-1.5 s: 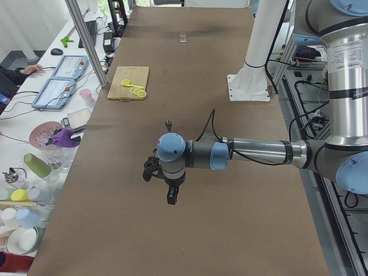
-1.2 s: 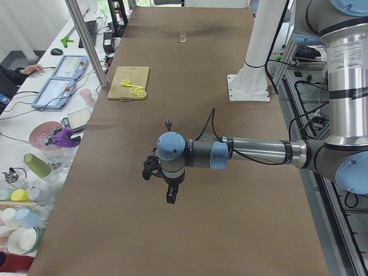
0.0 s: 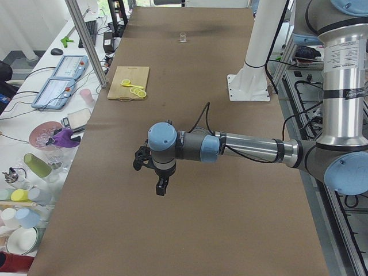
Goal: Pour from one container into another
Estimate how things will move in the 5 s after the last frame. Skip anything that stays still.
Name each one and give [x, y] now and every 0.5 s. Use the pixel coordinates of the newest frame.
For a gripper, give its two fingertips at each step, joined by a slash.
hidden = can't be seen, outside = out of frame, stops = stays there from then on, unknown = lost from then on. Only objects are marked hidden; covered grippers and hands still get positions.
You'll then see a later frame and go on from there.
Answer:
robot's left gripper: [163, 192]/[170, 172] [161, 190]/[168, 171] [154, 183]/[161, 164] [141, 167]/[149, 149] [142, 143]/[149, 127] [143, 122]/[149, 109] [147, 111]/[153, 100] [155, 112]/[159, 101] [157, 123]/[161, 111] [159, 127]/[162, 115] [161, 130]/[164, 118]
robot's right gripper: [183, 7]/[182, 2] [183, 6]/[181, 2] [183, 7]/[180, 2] [185, 8]/[181, 4] [185, 11]/[179, 7] [185, 17]/[178, 14] [185, 21]/[178, 19] [187, 25]/[178, 23] [189, 30]/[180, 29] [189, 31]/[180, 31] [188, 29]/[179, 28]

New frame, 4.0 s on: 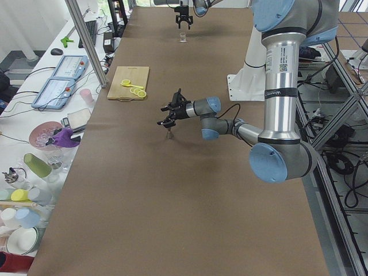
steel jigger: [169, 129] [169, 129] [169, 129] [169, 129] [169, 129] [169, 129] [169, 129] [169, 129] [169, 128] [169, 124] [170, 116]
robot's left gripper: [157, 123]/[161, 111] [159, 127]/[162, 115] [161, 130]/[164, 118] [165, 130]/[167, 118] [164, 133]/[166, 121] [164, 135]/[165, 123] [165, 135]/[166, 125] [164, 134]/[165, 127] [164, 132]/[165, 129] [164, 128]/[165, 125] [166, 119]/[166, 116]

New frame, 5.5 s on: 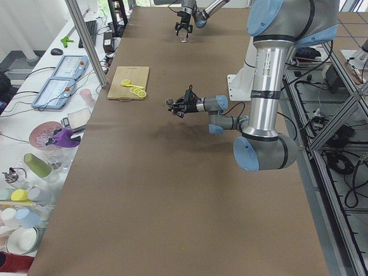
steel jigger: [171, 108] [171, 93] [171, 79] hidden hidden hidden hidden hidden hidden hidden hidden
small clear glass cup: [183, 37] [183, 37] [183, 37] [183, 37] [182, 36] [176, 34] [170, 33] [168, 33] [167, 32] [166, 32] [169, 34]
robot's left gripper: [168, 110]/[169, 107] [170, 93]/[171, 91] [167, 79]/[170, 78] [174, 74]/[177, 74] [178, 68]/[181, 68] [177, 63]/[180, 63] stops
robot's right gripper: [186, 38]/[177, 36] [186, 39]/[177, 37] [186, 39]/[178, 37] [185, 39]/[180, 38] [184, 39]/[179, 38] [177, 35]/[172, 34] [172, 34]/[167, 34] [167, 35]/[161, 34] [162, 33]/[157, 31] [167, 34]/[162, 33] [173, 37]/[167, 36]

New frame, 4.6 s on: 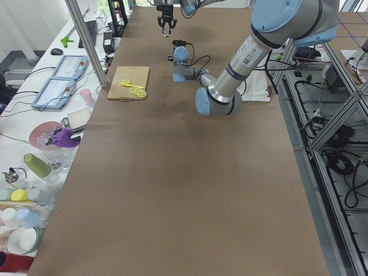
small clear glass cup: [166, 32] [170, 34] [173, 36] [175, 37] [177, 38] stops
robot's right gripper: [168, 35]/[163, 34] [173, 38]/[167, 36] [175, 40]/[169, 39] [177, 43]/[171, 41] [180, 43]/[174, 41] [181, 43]/[176, 41] [182, 44]/[176, 43] [183, 45]/[177, 43] [182, 45]/[176, 44] stops

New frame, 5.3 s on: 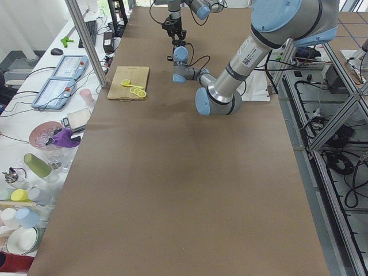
small clear glass cup: [178, 39] [177, 39] [177, 39] [177, 39] [177, 38] [177, 36] [176, 33] [175, 31] [175, 28] [177, 26] [179, 25]
robot's left gripper: [175, 61]/[177, 61] [175, 61]/[177, 61] [175, 60]/[178, 61] [175, 59]/[178, 59] [175, 59]/[178, 59] [175, 58]/[178, 59] [174, 60]/[176, 60] [171, 62]/[174, 62] [169, 71]/[171, 71] [163, 82]/[166, 82] [160, 89]/[163, 88]
robot's right gripper: [180, 45]/[174, 44] [179, 46]/[173, 44] [180, 45]/[174, 44] [180, 45]/[174, 44] [180, 43]/[174, 42] [179, 42]/[173, 41] [177, 41]/[171, 40] [176, 36]/[170, 34] [177, 31]/[171, 29] [179, 28]/[174, 27] [181, 27]/[176, 26]

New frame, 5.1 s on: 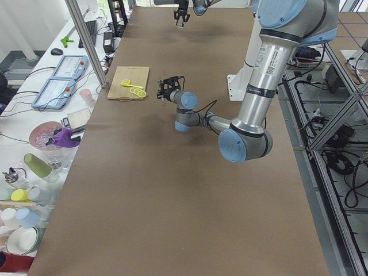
steel jigger: [162, 91] [163, 101] [165, 111] [169, 119] [171, 128] [172, 137] [173, 145] [175, 150] stops
small clear glass cup: [180, 24] [181, 25] [181, 25] [177, 27] [177, 30] [177, 34] stops
robot's left gripper: [159, 91]/[162, 90] [155, 101]/[158, 100] [159, 113]/[161, 111] [165, 121]/[166, 119] [168, 131]/[170, 129] [168, 141]/[169, 138] [169, 147]/[170, 144] [170, 151]/[172, 145] [170, 153]/[173, 144] [171, 152]/[175, 139] [171, 149]/[176, 136]
robot's right gripper: [181, 27]/[176, 26] [183, 28]/[179, 26] [182, 28]/[178, 27] [178, 30]/[174, 28] [177, 33]/[172, 31] [178, 36]/[173, 35] [179, 37]/[174, 36] [179, 37]/[174, 36] [182, 36]/[173, 34] [185, 35]/[176, 32] [187, 29]/[179, 27]

